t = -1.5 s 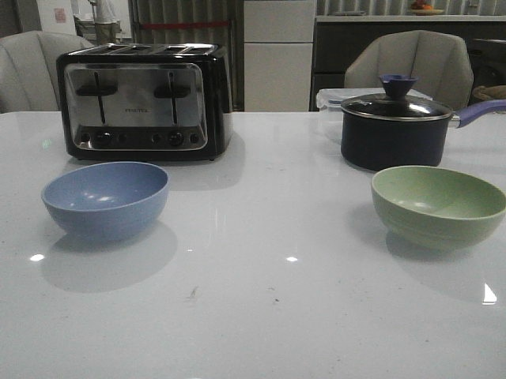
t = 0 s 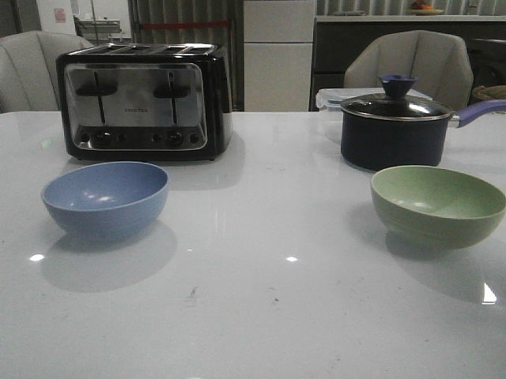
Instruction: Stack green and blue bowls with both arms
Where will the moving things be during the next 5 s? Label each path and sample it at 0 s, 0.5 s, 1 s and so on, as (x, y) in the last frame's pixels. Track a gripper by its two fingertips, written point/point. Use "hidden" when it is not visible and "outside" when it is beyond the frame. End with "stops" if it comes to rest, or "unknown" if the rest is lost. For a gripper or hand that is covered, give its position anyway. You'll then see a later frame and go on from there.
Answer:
green bowl: (439, 208) (439, 208) (437, 197) (380, 165) (305, 204) (259, 252) (262, 250) stops
robot's left gripper: outside outside outside outside outside outside outside outside outside (49, 192)/(89, 196) (75, 210)/(88, 211)
robot's right gripper: outside (497, 180)/outside (479, 226)/outside (424, 160)/(441, 161) (305, 222)/(322, 222) (295, 245)/(333, 240) (328, 131)/(366, 125) outside outside stops

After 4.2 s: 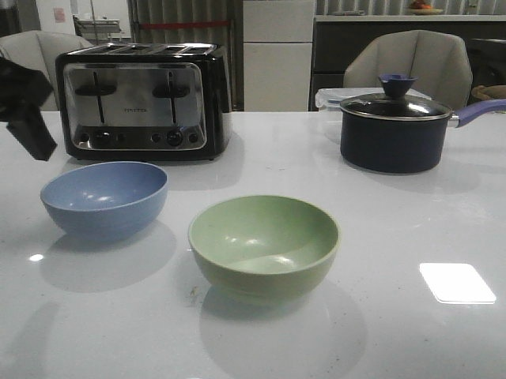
blue bowl: (105, 201) (105, 201) (103, 191) (154, 101) (249, 156) (262, 223) stops
robot's left gripper: outside/(45, 165) (64, 209)/(99, 211) (69, 190)/(80, 191) (122, 106)/(133, 106) (210, 157)/(220, 159) (216, 212)/(240, 216) (200, 133)/(238, 137) (55, 40)/(90, 48) outside outside outside

